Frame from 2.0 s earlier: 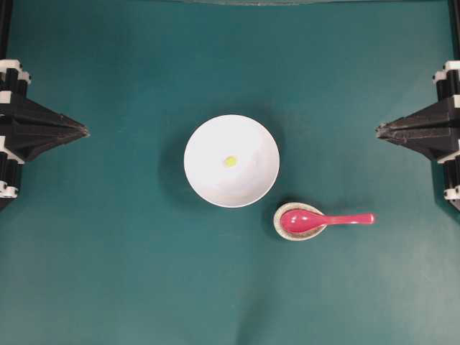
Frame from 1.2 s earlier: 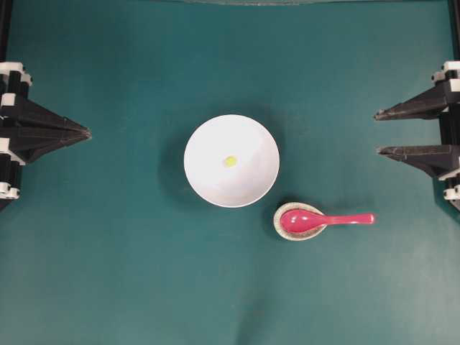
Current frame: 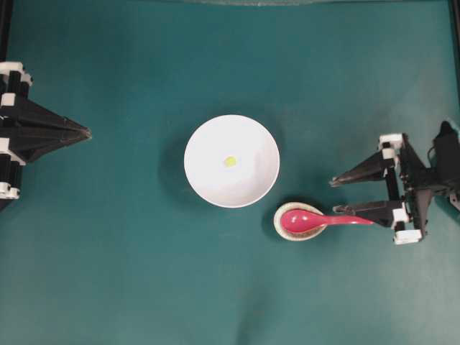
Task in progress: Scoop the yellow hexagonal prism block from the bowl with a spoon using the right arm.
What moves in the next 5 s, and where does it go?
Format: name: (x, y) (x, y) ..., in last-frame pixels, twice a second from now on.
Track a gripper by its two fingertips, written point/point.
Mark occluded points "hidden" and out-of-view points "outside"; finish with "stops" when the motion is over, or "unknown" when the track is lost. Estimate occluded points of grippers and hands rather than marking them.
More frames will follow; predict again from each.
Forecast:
red spoon: (323, 220) (323, 220) (323, 220) (323, 220) (323, 220) (323, 221) (322, 221) (321, 221) (321, 220) (319, 216) (311, 187)
robot's right gripper: (343, 217)/(337, 173) (342, 233)/(337, 191) (343, 239)/(338, 198) (344, 242)/(339, 201) (344, 242)/(338, 202) (343, 238)/(338, 205) (340, 238)/(336, 205) (338, 235)/(335, 203) (336, 235)/(334, 205) (339, 232)/(336, 206) (335, 201)/(334, 173)

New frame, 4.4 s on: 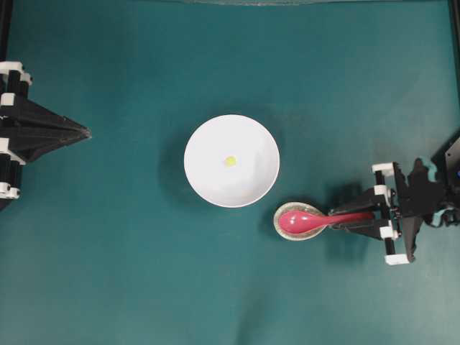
red spoon: (321, 220) (312, 191) (304, 163) (287, 154) (272, 158) (266, 160) (263, 161) (254, 158) (242, 151) (237, 149) (234, 149)
yellow hexagonal block: (230, 161) (230, 161) (230, 161) (230, 161) (230, 161) (230, 161) (230, 161) (223, 158) (211, 150) (206, 147) (207, 148)
robot's left gripper: (82, 120)/(81, 129) (83, 122)/(83, 130) (83, 122)/(83, 130) (88, 127)/(88, 135) stops
robot's right gripper: (338, 233)/(335, 207) (336, 207)/(335, 179) (324, 172)/(324, 144) (298, 161)/(300, 135) (283, 164)/(286, 139) (274, 167)/(276, 144) (273, 167)/(276, 144) (265, 164)/(269, 142) (252, 159)/(257, 136) (250, 157)/(254, 134) (248, 158)/(253, 135)

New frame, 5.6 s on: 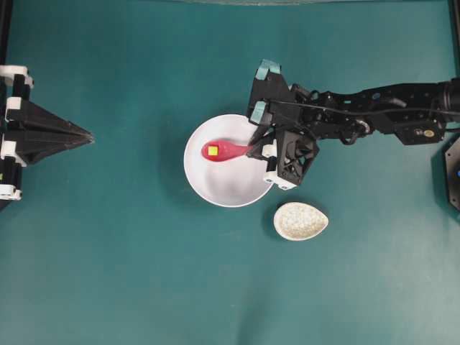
red spoon: (234, 149) (231, 147) (238, 138) (254, 132) stops
yellow hexagonal block: (213, 150) (210, 147) (213, 140) (226, 134) stops
robot's right gripper: (247, 160)/(252, 137) (246, 157)/(250, 134) (255, 149)/(258, 123) (276, 142)/(278, 114) stops

